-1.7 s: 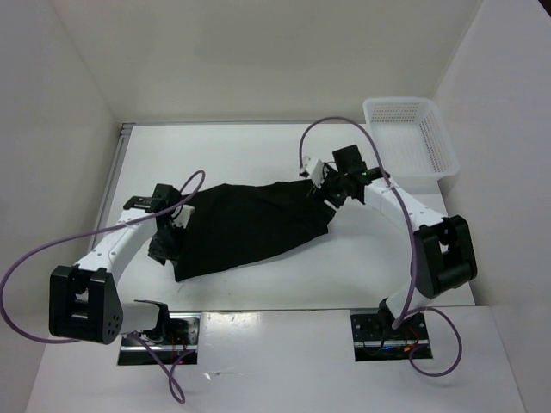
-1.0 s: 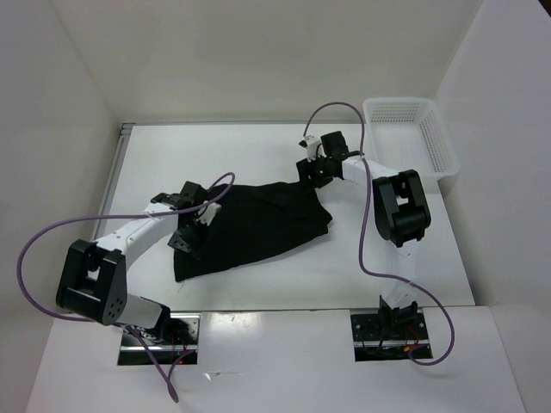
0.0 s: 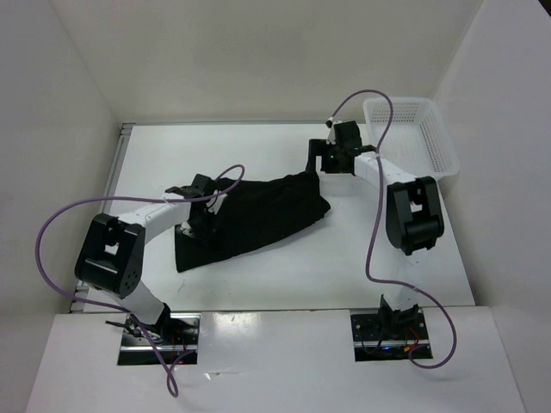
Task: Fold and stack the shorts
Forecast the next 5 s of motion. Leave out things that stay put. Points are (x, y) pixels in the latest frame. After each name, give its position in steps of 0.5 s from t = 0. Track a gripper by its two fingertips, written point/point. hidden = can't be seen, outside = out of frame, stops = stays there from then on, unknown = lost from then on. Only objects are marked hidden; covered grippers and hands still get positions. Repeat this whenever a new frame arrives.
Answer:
black shorts: (244, 219) (244, 217) (245, 215) (247, 214) (249, 212) (253, 209) (259, 200) (264, 192) stops
robot's left gripper: (190, 238)/(206, 245) (187, 228)/(204, 236) (185, 226)/(202, 234) (172, 221)/(191, 228) (173, 218)/(193, 220) (184, 215)/(203, 218) (192, 201)/(212, 205) (207, 177)/(227, 183) (249, 185)/(267, 196) (260, 185)/(278, 196) (279, 216)/(295, 229)
robot's right gripper: (308, 169)/(331, 170) (311, 206)/(332, 210) (314, 206)/(325, 208) (320, 203)/(322, 204) (321, 201)/(323, 201) (326, 188)/(328, 188) (329, 180)/(330, 179) (330, 172)/(332, 171) stops

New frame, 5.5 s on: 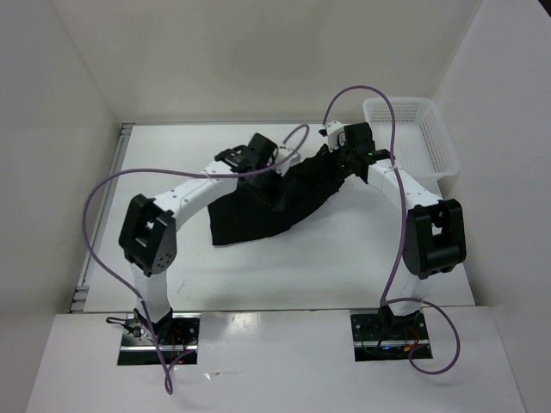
black shorts: (266, 195) (267, 194) (268, 187) (275, 187) (275, 187) (262, 198) stops
robot's left gripper: (265, 195)/(282, 209) (213, 206)/(234, 215) (203, 205)/(222, 211) (208, 195)/(229, 200) (225, 190)/(232, 192) (228, 190)/(234, 191) (223, 188)/(235, 190) (191, 182)/(210, 182) (208, 194)/(225, 196) (227, 217)/(233, 217) (228, 218)/(228, 218)
robot's right gripper: (331, 172)/(333, 171) (332, 171)/(334, 169) (338, 166)/(339, 164) (341, 158)/(343, 157) (319, 152)/(321, 151) (256, 180)/(257, 178) (233, 186)/(239, 179) (226, 194)/(232, 182) (249, 199)/(254, 189) (252, 196)/(252, 196) (251, 199)/(251, 199)

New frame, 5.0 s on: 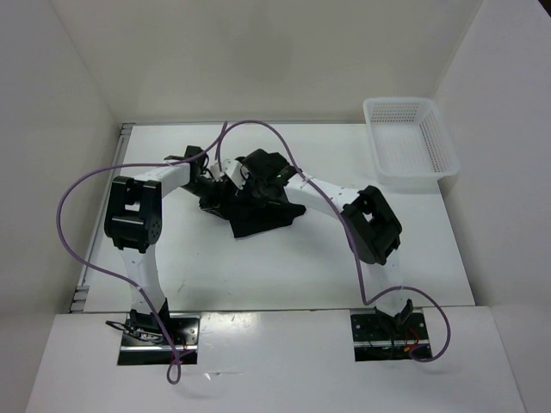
black shorts: (261, 195) (260, 195) (260, 195) (260, 195) (261, 195) (261, 195) (251, 197) stops
robot's left gripper: (229, 218)/(229, 218) (227, 217)/(227, 217) (220, 218)/(229, 218) (206, 178)/(224, 180) (232, 188)/(248, 191) (240, 184)/(240, 184) (220, 193)/(227, 194) (206, 180)/(227, 183) (127, 160)/(155, 158) (119, 191)/(145, 184) (123, 192)/(149, 186)
robot's right gripper: (251, 199)/(251, 199) (252, 212)/(252, 212) (245, 225)/(246, 211) (248, 193)/(256, 178) (296, 202)/(308, 196) (291, 214)/(302, 210) (285, 215)/(296, 211) (293, 178)/(314, 168) (365, 147)/(394, 139) (385, 175)/(415, 171) (380, 185)/(410, 181)

